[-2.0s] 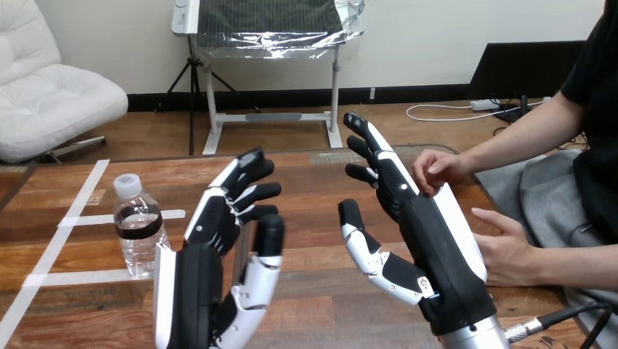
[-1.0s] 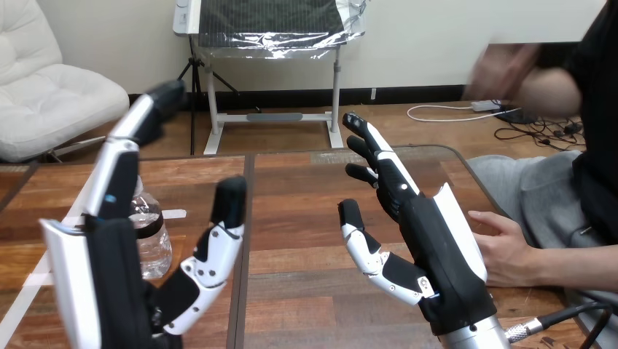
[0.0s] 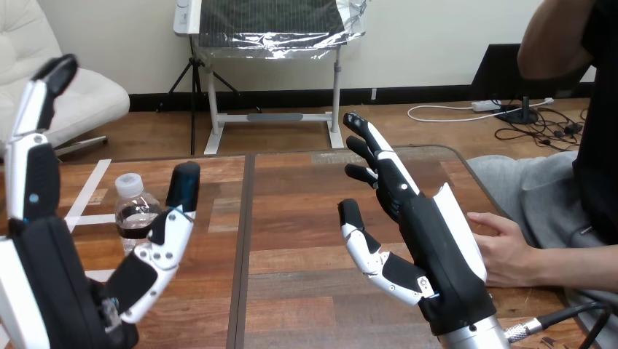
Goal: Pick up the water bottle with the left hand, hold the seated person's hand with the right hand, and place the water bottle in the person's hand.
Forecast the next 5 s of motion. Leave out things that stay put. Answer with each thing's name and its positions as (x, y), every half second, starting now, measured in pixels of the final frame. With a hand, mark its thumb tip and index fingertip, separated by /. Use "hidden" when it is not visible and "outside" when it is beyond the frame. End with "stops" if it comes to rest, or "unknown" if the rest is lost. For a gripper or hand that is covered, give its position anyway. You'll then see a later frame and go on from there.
left robot hand: (188, 164)/(72, 59) (190, 171)/(63, 70) (178, 184)/(52, 111) (191, 195)/(74, 138) (199, 200)/(94, 153) (203, 199)/(103, 155) (201, 200)/(102, 159) (198, 201)/(101, 160) (196, 201)/(100, 161) (195, 201)/(105, 163) (194, 201)/(112, 165)
right robot hand: (347, 202)/(346, 116) (347, 202)/(346, 116) (347, 202)/(346, 116) (343, 203)/(342, 117) (342, 204)/(341, 118) (341, 204)/(339, 119) (339, 206)/(336, 122) (340, 204)/(335, 121) (342, 201)/(335, 118) (341, 202)/(332, 122) (340, 203)/(328, 127)
human hand on the left: outside outside outside outside (485, 91)/(458, 108) (463, 124)/(448, 136) (445, 139)/(437, 152) (437, 146)/(434, 160) (431, 152)/(433, 166) stops

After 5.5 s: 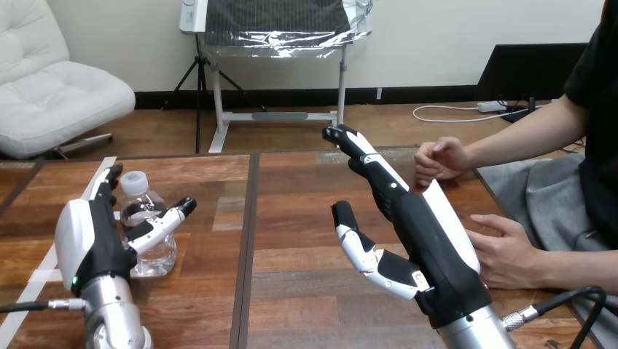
clear plastic water bottle: (145, 228) (145, 228) (145, 228) (145, 227) (148, 227) (151, 227) (152, 227) (150, 229) (155, 232) stops
left robot hand: (192, 201)/(119, 167) (195, 198)/(124, 164) (196, 197)/(126, 166) (197, 199)/(127, 170) (199, 206)/(131, 177) (202, 212)/(134, 183) (199, 224)/(136, 190) (186, 231)/(131, 198) (190, 230)/(136, 197) stops
right robot hand: (339, 204)/(324, 132) (339, 204)/(323, 133) (339, 205)/(322, 135) (340, 207)/(321, 138) (340, 208)/(320, 141) (341, 209)/(319, 145) (342, 209)/(319, 147) (343, 209)/(317, 149) (342, 210)/(315, 153) stops

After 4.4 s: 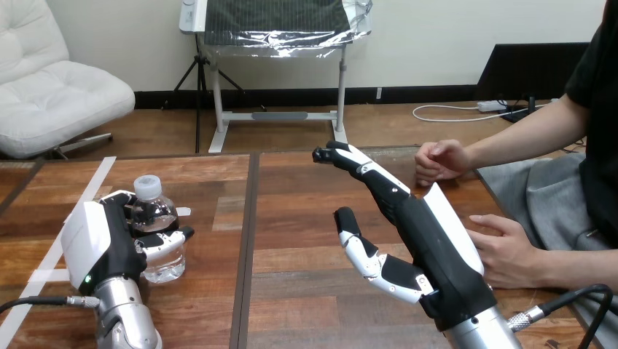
clear plastic water bottle: (157, 231) (158, 231) (162, 225) (169, 215) (180, 203) (192, 197) (203, 191) (213, 177) (221, 169) (228, 164) (235, 161)
left robot hand: (192, 230)/(138, 197) (193, 230)/(140, 197) (197, 222)/(141, 191) (203, 210)/(142, 182) (215, 197)/(148, 171) (227, 191)/(159, 164) (240, 186)/(170, 156) (252, 174)/(177, 140) (260, 167)/(184, 132) (269, 162)/(190, 127) (275, 159)/(195, 124)
right robot hand: (342, 210)/(314, 154) (342, 210)/(313, 155) (342, 210)/(313, 155) (342, 210)/(313, 154) (342, 211)/(315, 153) (342, 214)/(320, 152) (343, 217)/(324, 152) (366, 240)/(355, 163) (404, 252)/(395, 166) (443, 259)/(435, 166) (479, 267)/(471, 167)

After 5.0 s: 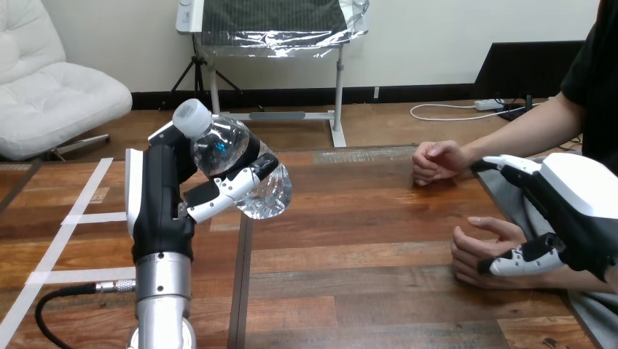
right robot hand: (479, 267)/(471, 167) (500, 279)/(489, 178) (507, 293)/(491, 199) (518, 305)/(496, 214) (526, 308)/(505, 221) (535, 311)/(514, 227) (542, 312)/(522, 231) (544, 308)/(526, 225) (546, 303)/(530, 218) (547, 305)/(530, 225) (547, 308)/(529, 234)
human hand on the right: (468, 220)/(456, 228) (468, 221)/(456, 229) (466, 221)/(456, 229) (466, 221)/(456, 229) (464, 222)/(455, 230) (462, 224)/(454, 232) (459, 226)/(453, 232) stops

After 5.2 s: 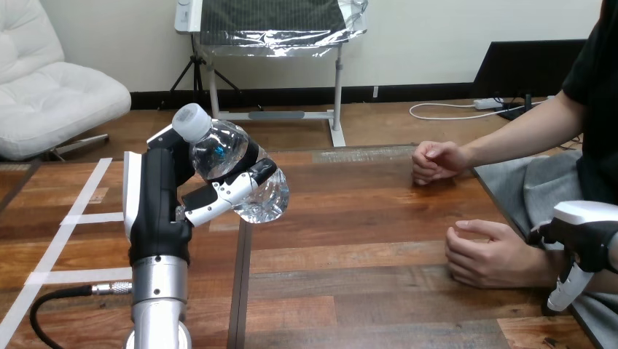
right robot hand: (547, 309)/(529, 238) (547, 318)/(531, 243) (546, 315)/(529, 242) (546, 311)/(530, 240) (543, 307)/(528, 238) (536, 302)/(526, 235) (531, 297)/(526, 232) (528, 293)/(526, 231) (527, 287)/(527, 229) (526, 284)/(528, 227) (525, 278)/(529, 222)
human hand on the right: (456, 224)/(449, 231) (455, 223)/(449, 229) (454, 222)/(449, 228) (451, 223)/(446, 230) (449, 225)/(445, 231) (447, 221)/(444, 228) (446, 217)/(443, 224) (446, 214)/(444, 220) (449, 211)/(447, 218) (453, 207)/(450, 214) (455, 201)/(451, 207)

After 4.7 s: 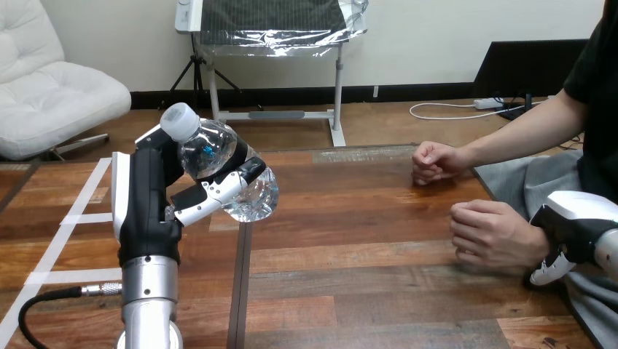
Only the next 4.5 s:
clear plastic water bottle: (221, 164) (222, 163) (223, 162) (229, 159) (237, 155) (270, 138) (285, 135) (309, 132) (331, 131) (344, 133)
left robot hand: (263, 163)/(182, 127) (264, 162)/(182, 126) (264, 161)/(183, 126) (270, 159)/(190, 120) (276, 156)/(198, 113) (310, 142)/(235, 91) (324, 140)/(250, 88) (349, 138)/(276, 84) (372, 138)/(300, 81) (386, 141)/(316, 83)
right robot hand: (526, 282)/(529, 226) (525, 275)/(530, 220) (524, 268)/(530, 214) (519, 257)/(525, 201) (513, 245)/(519, 185) (495, 224)/(505, 162) (481, 219)/(492, 153) (465, 214)/(475, 144) (452, 209)/(459, 135) (445, 206)/(452, 129)
human hand on the right: (455, 205)/(451, 212) (454, 197)/(451, 204) (454, 190)/(450, 196) (448, 180)/(434, 191) (440, 170)/(414, 186) (421, 148)/(393, 175) (400, 148)/(375, 187) (382, 141)/(355, 190) (366, 134)/(337, 191) (361, 131)/(323, 187)

